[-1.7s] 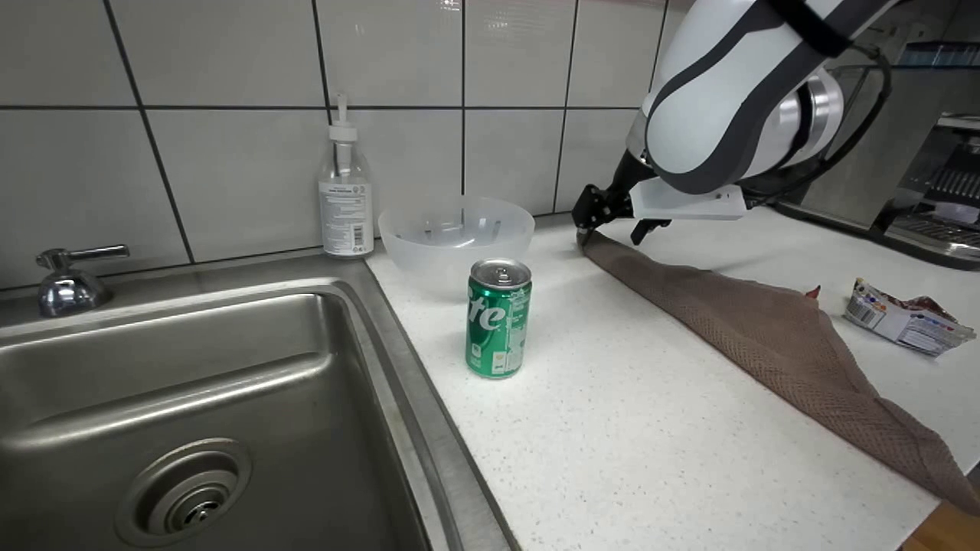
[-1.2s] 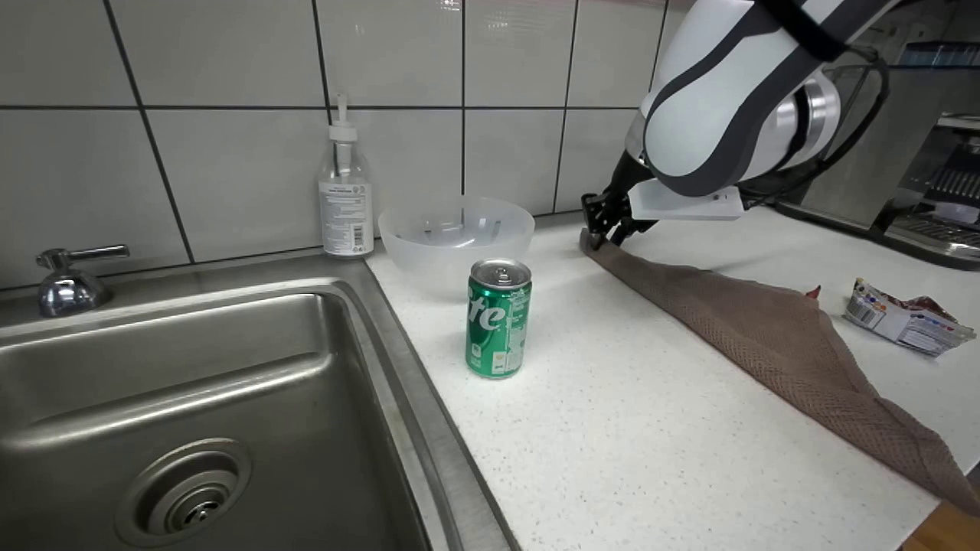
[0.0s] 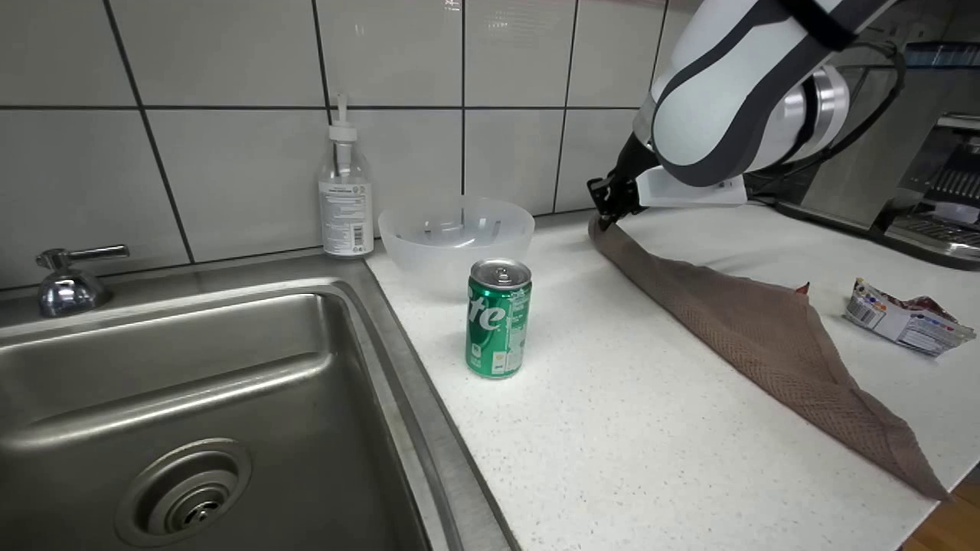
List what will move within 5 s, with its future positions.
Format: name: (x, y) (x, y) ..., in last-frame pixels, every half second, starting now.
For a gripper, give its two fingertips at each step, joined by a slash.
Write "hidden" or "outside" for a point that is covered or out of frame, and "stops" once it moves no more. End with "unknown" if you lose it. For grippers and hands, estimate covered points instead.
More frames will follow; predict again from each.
gripper: (604, 228)/(603, 228) (607, 216)/(606, 216) (613, 213)/(612, 213) (621, 213)/(620, 213) (627, 212)/(625, 212) (635, 208)/(634, 208) (652, 208)/(651, 208) (669, 212)/(667, 212) (692, 211)/(690, 211) (703, 208)/(702, 208) (702, 195)/(701, 195)

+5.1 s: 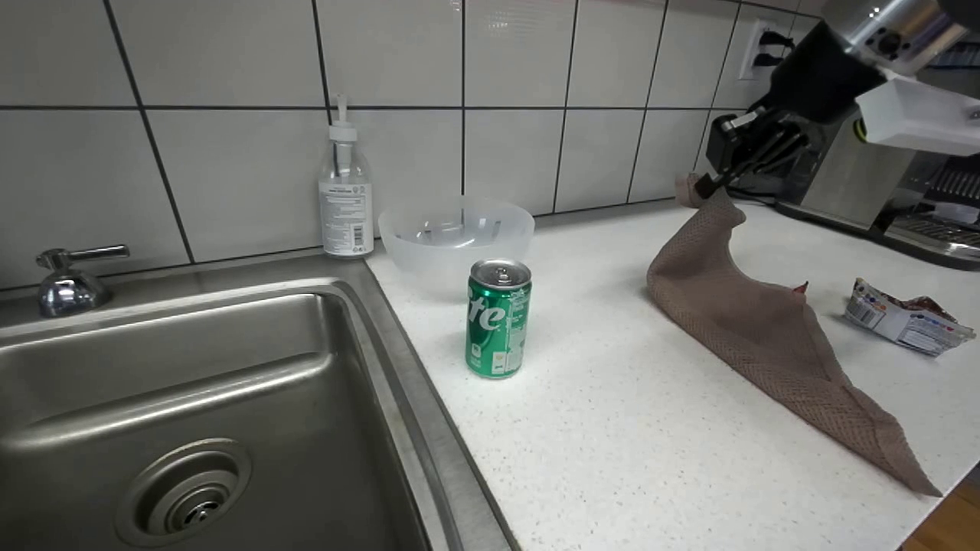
brown towel: (770, 332) (770, 328) (772, 327) (776, 328) (781, 330) (786, 333) (788, 335) (789, 338) stops
gripper: (703, 193)/(701, 193) (706, 177)/(704, 177) (709, 168)/(707, 168) (729, 166)/(727, 166) (760, 172)/(759, 172) (783, 188)/(781, 188) (787, 195)/(786, 195) (783, 206)/(782, 206) (783, 222)/(783, 223) (785, 232)/(784, 232) (788, 242)/(788, 242)

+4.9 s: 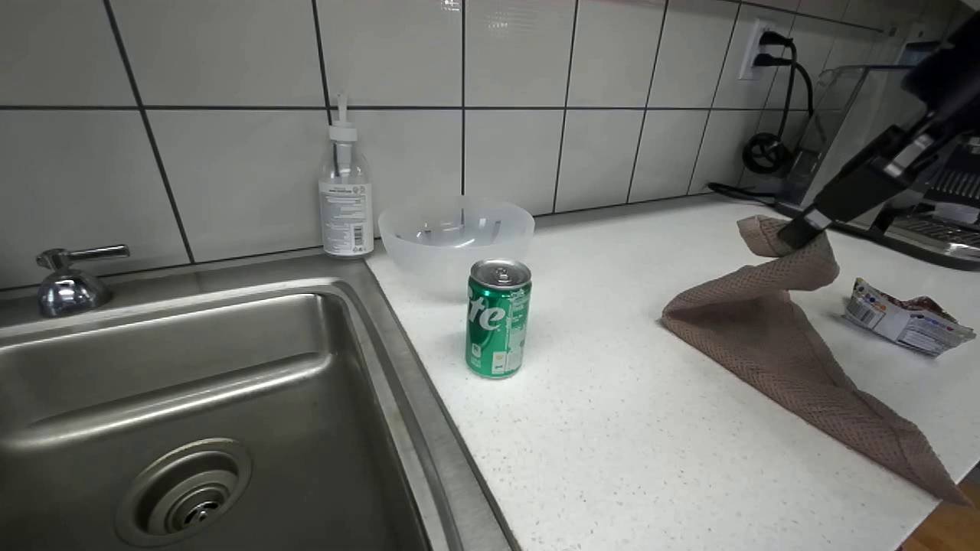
brown towel: (792, 344) (792, 346) (792, 348) (793, 353) (794, 363) (796, 367) (798, 367) stops
gripper: (787, 240)/(787, 241) (792, 245)/(792, 245) (799, 249)/(799, 250) (794, 272)/(794, 273) (791, 318)/(791, 319) (792, 348)/(792, 349) (799, 348)/(799, 349) (802, 346)/(803, 352) (809, 326)/(811, 358) (815, 296)/(815, 334) (815, 284)/(812, 319)

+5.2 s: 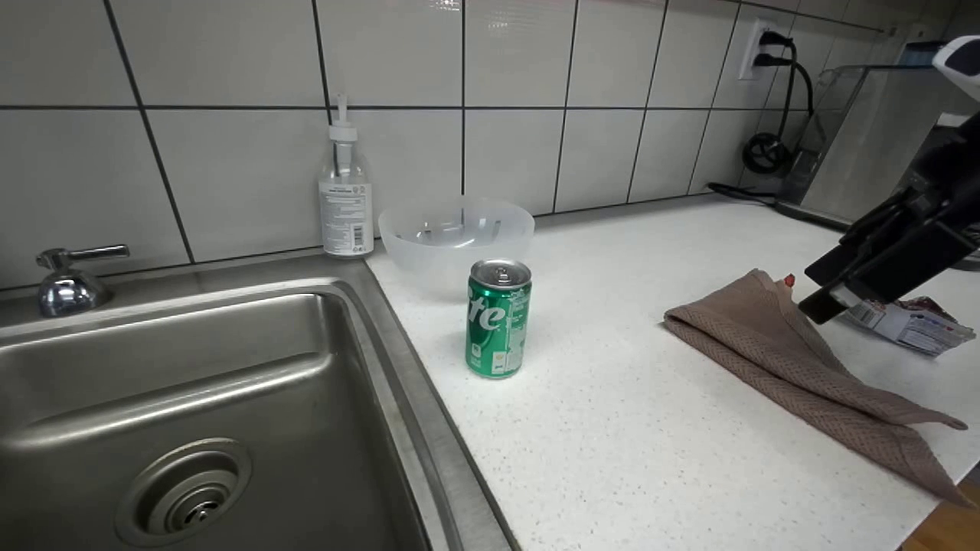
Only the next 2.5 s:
gripper: (813, 281)/(809, 316) (833, 254)/(832, 284) (890, 214)/(901, 234) (921, 194)/(925, 213) (931, 196)/(939, 214) (937, 208)/(951, 226)

